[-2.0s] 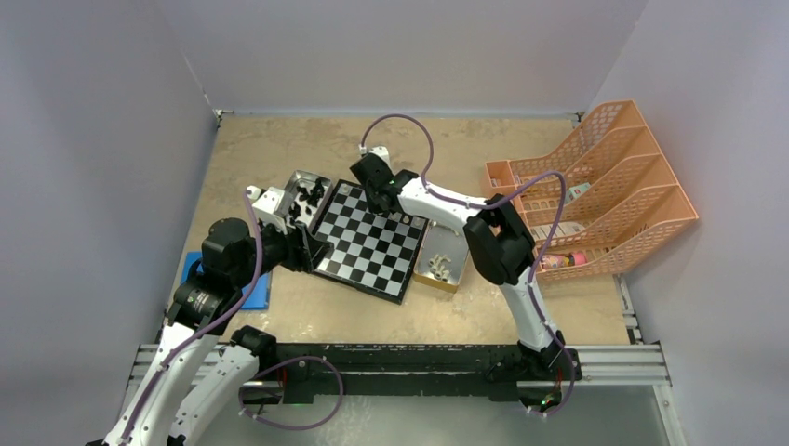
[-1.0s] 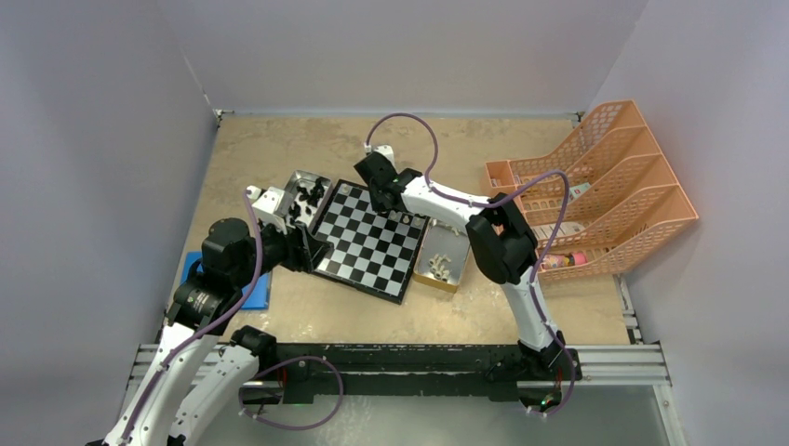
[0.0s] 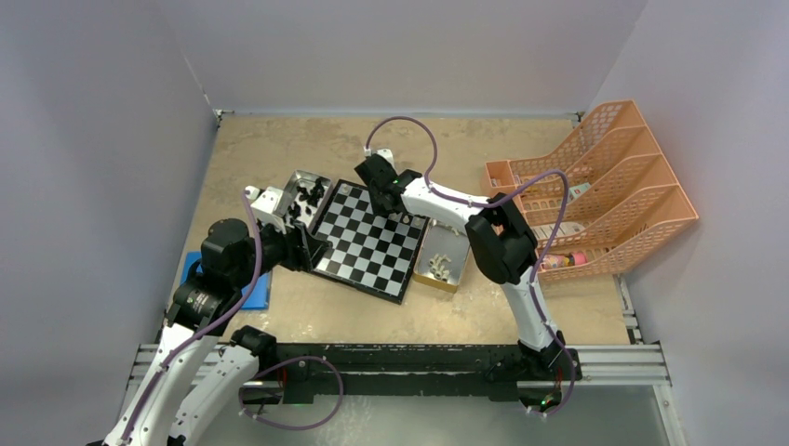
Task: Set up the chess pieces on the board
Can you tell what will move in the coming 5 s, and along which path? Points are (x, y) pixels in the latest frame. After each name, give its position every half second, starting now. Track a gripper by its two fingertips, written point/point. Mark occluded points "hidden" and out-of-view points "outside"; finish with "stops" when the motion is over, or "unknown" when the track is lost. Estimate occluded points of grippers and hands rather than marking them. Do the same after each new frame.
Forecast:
robot's right gripper: (382, 208)/(387, 207) (383, 209)/(388, 208) (390, 198)/(395, 197) (431, 231)/(436, 230) (451, 228)/(457, 228) stops

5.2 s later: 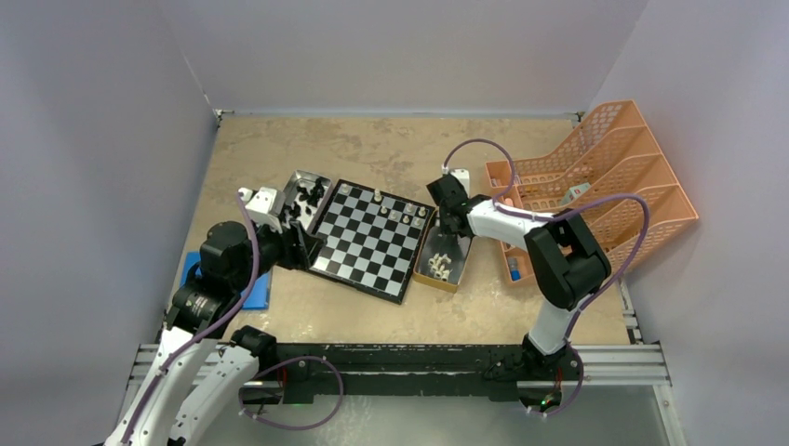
robot's left gripper: (304, 232)/(325, 239) (314, 233)/(335, 238) (348, 205)/(361, 211) (388, 196)/(399, 209) (390, 192)/(402, 208) (399, 200)/(404, 207) (396, 206)/(398, 208) (378, 223)/(379, 225) (342, 224)/(344, 224) (337, 221)/(339, 222) (344, 227)/(346, 227)
robot's right gripper: (452, 226)/(456, 226) (443, 202)/(447, 202) (402, 205)/(404, 206) (400, 197)/(400, 198) (398, 193)/(398, 194) (397, 197)/(397, 198) (396, 202)/(396, 203) (395, 219)/(402, 225) (417, 213)/(434, 213) (427, 222)/(448, 220) (436, 215)/(459, 213)

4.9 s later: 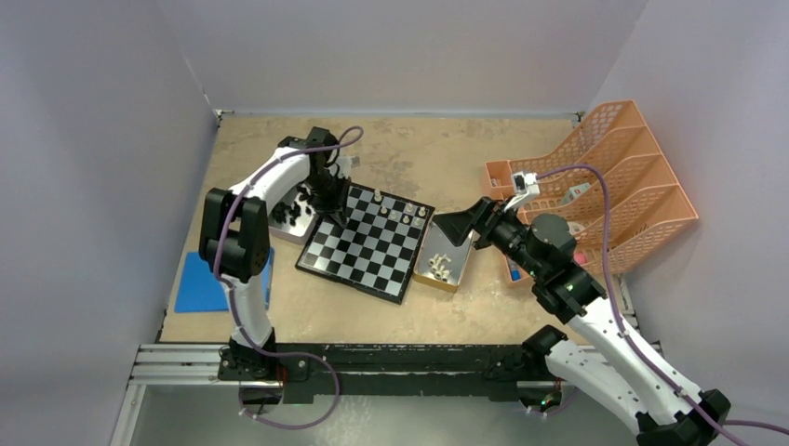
robot's left gripper: (344, 226)/(346, 226) (349, 238)/(351, 239) (349, 236)/(352, 237) (348, 229)/(352, 230) (347, 225)/(352, 227) (357, 225)/(360, 227) (360, 213)/(363, 214) (366, 212)/(368, 213) (369, 211)/(372, 212) stops

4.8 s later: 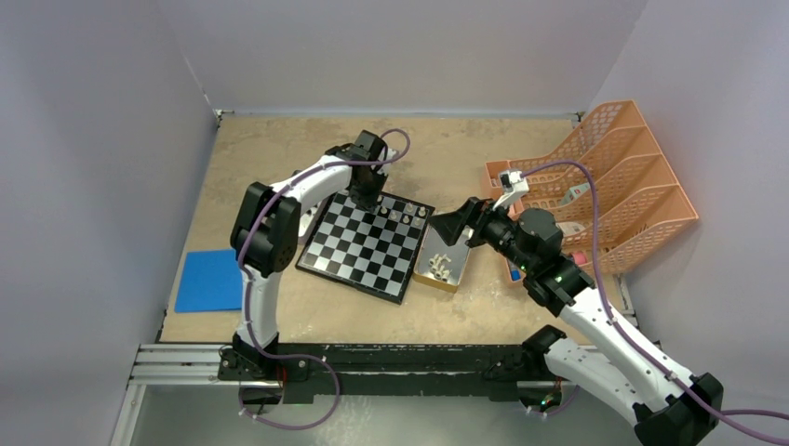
robot's left gripper: (370, 209)/(373, 210) (370, 207)/(377, 210) (361, 181)/(377, 188) (329, 231)/(350, 241) (333, 227)/(352, 238) (334, 228)/(353, 239) (333, 227)/(352, 239) (331, 226)/(350, 237) (358, 224)/(368, 244) (371, 224)/(372, 249) (380, 241)/(375, 262)
robot's right gripper: (431, 217)/(456, 212) (430, 218)/(456, 212) (431, 222)/(461, 222) (452, 222)/(466, 224) (454, 226)/(464, 228) (459, 224)/(467, 227) (459, 225)/(463, 226) (456, 214)/(459, 214) (432, 210)/(434, 210) (397, 242)/(399, 241) (378, 262)/(379, 260)

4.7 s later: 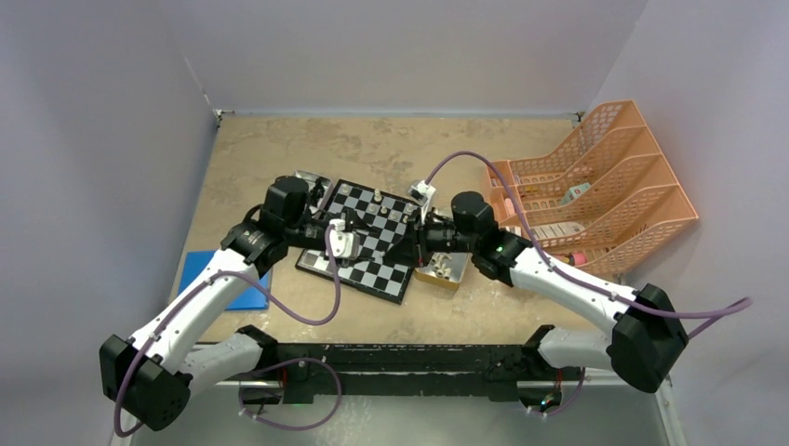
white chess pawn: hidden hidden hidden (369, 243) (370, 238) (371, 233) (372, 228) (372, 222) hidden hidden hidden
robot's left gripper: (379, 233)/(375, 257) (380, 245)/(375, 263) (378, 253)/(376, 260) (376, 238)/(376, 245) (375, 240)/(376, 246) (374, 231)/(376, 237) (374, 229)/(376, 235) (366, 225)/(374, 248) (337, 232)/(353, 259) (315, 238)/(335, 267) (313, 240)/(334, 270)
robot's right gripper: (383, 257)/(384, 255) (376, 260)/(377, 258) (373, 258)/(374, 256) (374, 241)/(376, 239) (375, 236)/(379, 233) (376, 234)/(380, 232) (377, 232)/(377, 231) (378, 223)/(379, 222) (366, 193)/(368, 193) (357, 191)/(358, 191) (362, 199)/(364, 199)

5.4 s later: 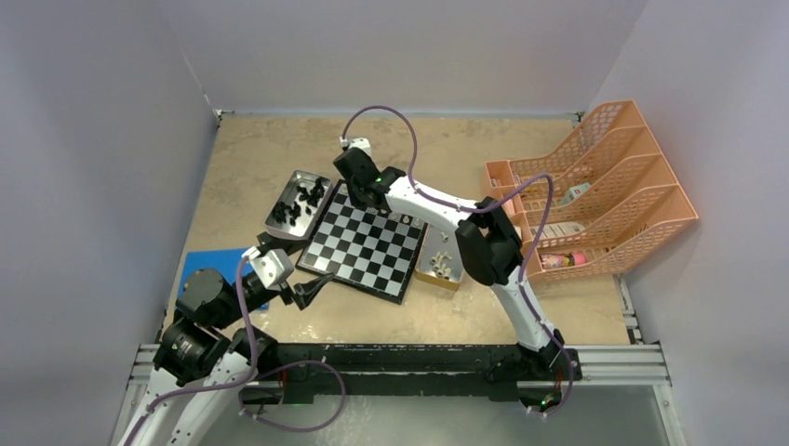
robot's left gripper: (313, 240)/(333, 271) (313, 240)/(333, 271) (313, 241)/(334, 271) (317, 237)/(339, 266) (307, 231)/(341, 248) (307, 233)/(340, 249) (305, 233)/(339, 250) (307, 234)/(340, 250) (308, 234)/(341, 250) (316, 243)/(346, 251) (346, 235)/(368, 237)
robot's right gripper: (359, 196)/(362, 195) (362, 203)/(365, 202) (358, 200)/(365, 198) (376, 191)/(384, 190) (422, 221)/(430, 220) (441, 221)/(451, 221) (440, 229)/(449, 228) (442, 237)/(451, 236) (442, 237)/(447, 237) (443, 229)/(448, 229) (409, 226)/(413, 225)

